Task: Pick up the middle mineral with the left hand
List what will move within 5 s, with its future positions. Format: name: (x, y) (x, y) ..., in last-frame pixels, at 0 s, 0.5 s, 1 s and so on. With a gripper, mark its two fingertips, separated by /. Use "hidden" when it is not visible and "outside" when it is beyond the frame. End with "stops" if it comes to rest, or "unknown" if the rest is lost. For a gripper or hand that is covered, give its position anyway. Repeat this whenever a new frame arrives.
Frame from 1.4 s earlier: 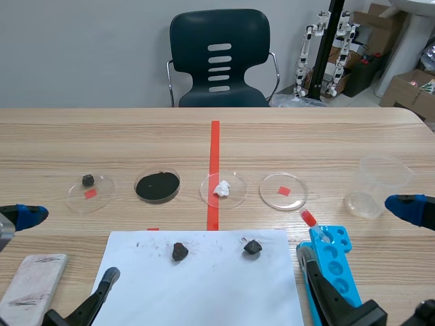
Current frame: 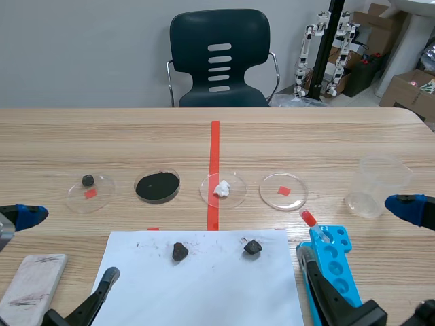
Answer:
robot's left gripper: (43, 219)/(107, 268) (85, 245)/(142, 280) (93, 254)/(153, 260) (122, 239)/(182, 243) (149, 241)/(209, 240) (142, 257)/(199, 252) (146, 247)/(202, 242) (146, 253)/(202, 247) (159, 251)/(187, 248) (167, 250)/(179, 249) (168, 250)/(179, 249)

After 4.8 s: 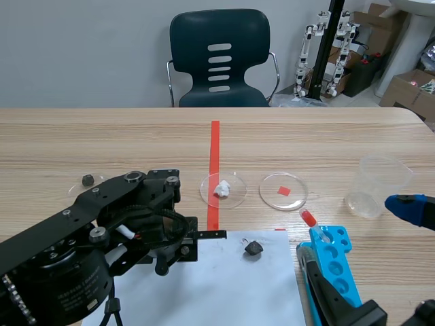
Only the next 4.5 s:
robot's left gripper: (168, 250)/(179, 249) (168, 249)/(178, 248) (146, 229)/(157, 229) (91, 199)/(101, 201) (97, 226)/(105, 232) stops

